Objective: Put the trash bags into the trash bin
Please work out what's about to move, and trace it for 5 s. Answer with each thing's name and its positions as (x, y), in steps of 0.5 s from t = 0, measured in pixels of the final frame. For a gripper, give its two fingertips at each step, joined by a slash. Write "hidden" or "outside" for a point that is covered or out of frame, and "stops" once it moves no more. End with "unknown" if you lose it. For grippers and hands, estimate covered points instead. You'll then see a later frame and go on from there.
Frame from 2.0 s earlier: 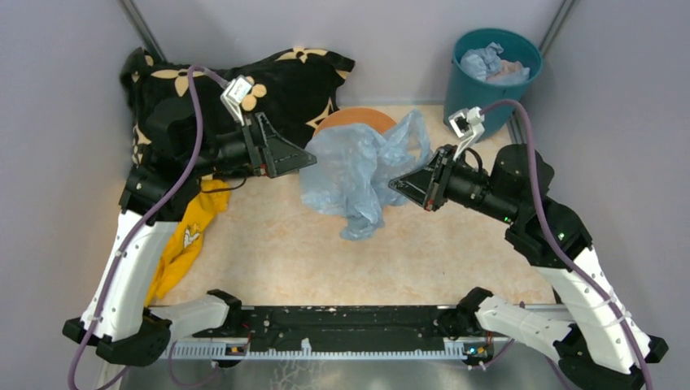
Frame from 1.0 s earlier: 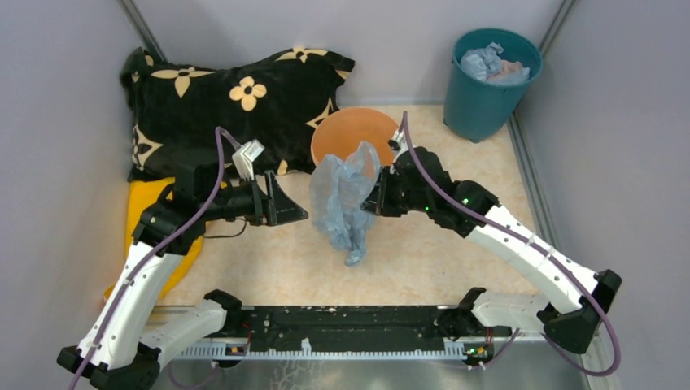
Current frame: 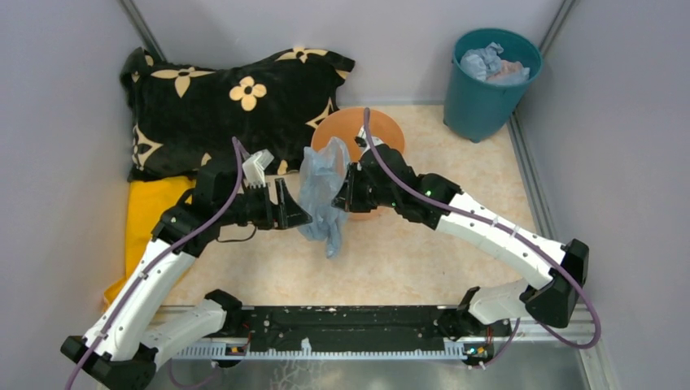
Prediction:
light blue plastic trash bag: (325, 193) (326, 197) (343, 208) (342, 212) (336, 214) (335, 213) (334, 213) (333, 214) (339, 214) stops
robot's left gripper: (294, 219)/(312, 218) (307, 217)/(307, 217) (292, 211)/(292, 211) (282, 211)/(282, 211) (297, 212)/(297, 212) (304, 209)/(304, 209) (305, 211)/(305, 211) (304, 212)/(304, 212) (303, 212)/(303, 212) (291, 190)/(291, 190) (279, 183)/(279, 183)
robot's right gripper: (333, 203)/(333, 203) (327, 208)/(328, 208) (374, 217)/(374, 217) (390, 228)/(404, 227) (376, 248)/(390, 246) (341, 250)/(357, 252) (340, 241)/(357, 245) (336, 238)/(344, 241) (348, 238)/(348, 238) (398, 244)/(398, 244) (444, 238)/(444, 238)

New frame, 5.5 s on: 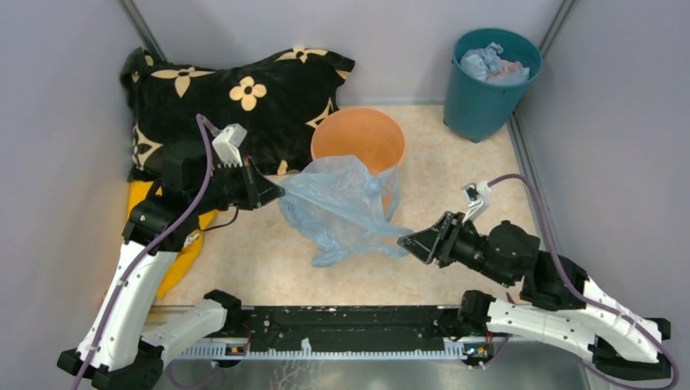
light blue plastic trash bag: (341, 207) (341, 208) (344, 206) (346, 205) (345, 208) (352, 200) (365, 184) (357, 178) (335, 185) (330, 173) (330, 168)
robot's left gripper: (283, 190)/(283, 190) (287, 188)/(287, 188) (294, 179)/(294, 179) (293, 182)/(293, 182) (292, 186)/(292, 186) (289, 159)/(289, 159) (290, 136)/(290, 136) (275, 123)/(275, 123) (278, 133)/(278, 133) (283, 118)/(283, 118) (282, 110)/(282, 110)
robot's right gripper: (400, 238)/(407, 237) (428, 236)/(437, 238) (404, 234)/(416, 235) (392, 217)/(403, 216) (386, 207)/(397, 205) (405, 214)/(405, 214) (450, 223)/(450, 223) (470, 226)/(470, 226) (404, 241)/(425, 232) (384, 244)/(401, 233) (341, 220)/(365, 218)

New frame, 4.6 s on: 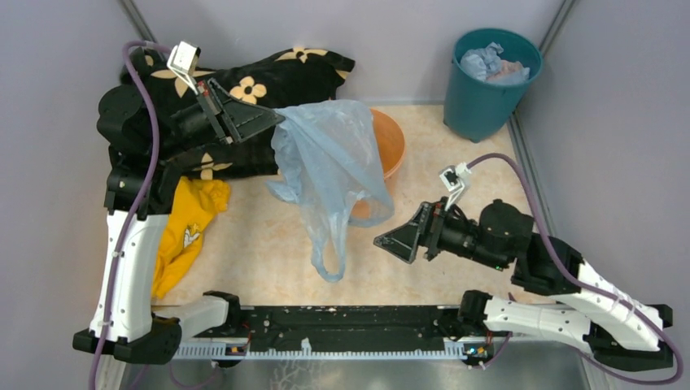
light blue plastic trash bag: (330, 168) (330, 168) (332, 169) (345, 174) (359, 195) (333, 235) (354, 272) (350, 273) (349, 269) stops
robot's left gripper: (282, 113)/(282, 113) (282, 110)/(282, 110) (279, 111)/(279, 111) (279, 113)/(279, 113) (277, 135)/(277, 135) (263, 213)/(263, 213) (277, 243)/(277, 243) (285, 247)/(285, 247) (287, 238)/(287, 238) stops
robot's right gripper: (374, 238)/(392, 230) (334, 216)/(359, 215) (307, 238)/(323, 234) (360, 229)/(360, 229) (399, 234)/(399, 234) (370, 275)/(370, 275) (389, 274)/(390, 273) (386, 249)/(409, 244) (331, 307)/(356, 294) (309, 307)/(337, 313) (314, 299)/(340, 309)

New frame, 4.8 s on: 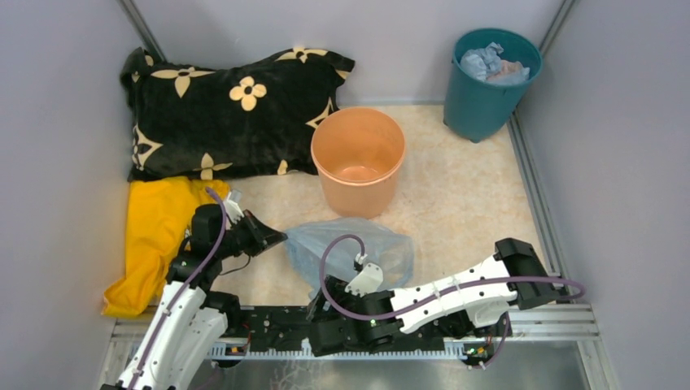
light blue plastic trash bag: (350, 264) (350, 263) (351, 261) (352, 258) (352, 254) (350, 249) (343, 247) (348, 235) stops
robot's left gripper: (285, 236)/(285, 236) (285, 237)/(285, 237) (286, 239)/(286, 239) (287, 240)/(287, 240) (287, 240)/(287, 240) (285, 230)/(285, 230) (279, 220)/(291, 215) (265, 216)/(274, 215) (281, 250)/(290, 247) (288, 247)/(297, 242) (298, 241)/(310, 238)
robot's right gripper: (311, 304)/(338, 313) (325, 297)/(352, 306) (314, 291)/(340, 303) (319, 291)/(344, 303) (337, 292)/(338, 292) (362, 281)/(362, 281) (356, 284)/(356, 284) (362, 258)/(362, 259) (356, 251)/(357, 251) (351, 245)/(352, 245) (347, 241)/(347, 241)

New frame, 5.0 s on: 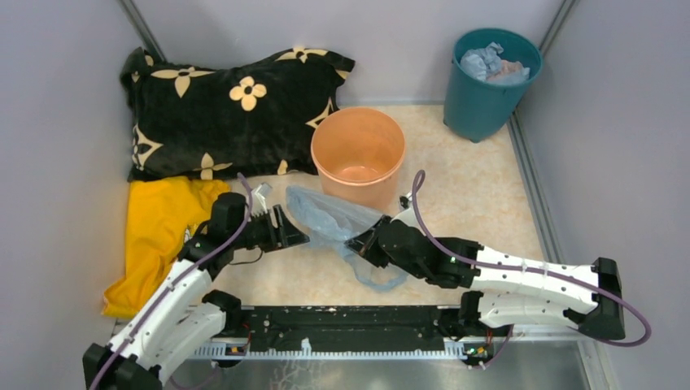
light blue plastic trash bag: (346, 231) (347, 229) (347, 228) (356, 236) (368, 247) (360, 246) (356, 246) (356, 246) (355, 246) (354, 244) (350, 240)
robot's left gripper: (297, 241)/(308, 238) (302, 237)/(315, 235) (312, 231)/(312, 231) (295, 222)/(296, 222) (291, 225)/(294, 225) (314, 238)/(321, 239) (316, 242)/(320, 243) (304, 233)/(312, 234) (303, 235)/(317, 236) (314, 246)/(314, 246) (314, 230)/(314, 230)
robot's right gripper: (347, 242)/(348, 242) (346, 242)/(346, 242) (346, 241)/(346, 241) (381, 239)/(381, 239) (400, 246)/(401, 246) (386, 246)/(386, 247) (377, 244)/(378, 244) (379, 243)/(379, 243) (377, 242)/(378, 242) (375, 240)/(375, 241) (383, 249)/(383, 249)

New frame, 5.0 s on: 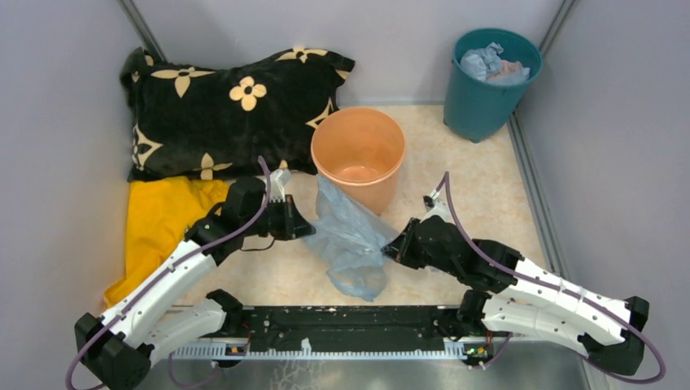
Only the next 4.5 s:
light blue plastic trash bag: (350, 240) (341, 234) (337, 222) (337, 212) (345, 204) (362, 201) (370, 198) (365, 195) (368, 190) (368, 184)
robot's left gripper: (314, 229)/(314, 229) (317, 213)/(317, 213) (321, 203)/(321, 203) (319, 191)/(319, 191) (312, 186)/(312, 186) (309, 191)/(309, 191) (313, 199)/(313, 199) stops
robot's right gripper: (383, 249)/(383, 249) (371, 259)/(388, 260) (361, 258)/(379, 255) (345, 260)/(364, 258) (369, 255)/(369, 255) (429, 233)/(429, 233) (451, 188)/(451, 188) (414, 163)/(415, 163) (399, 148)/(399, 148) (352, 155)/(352, 155)

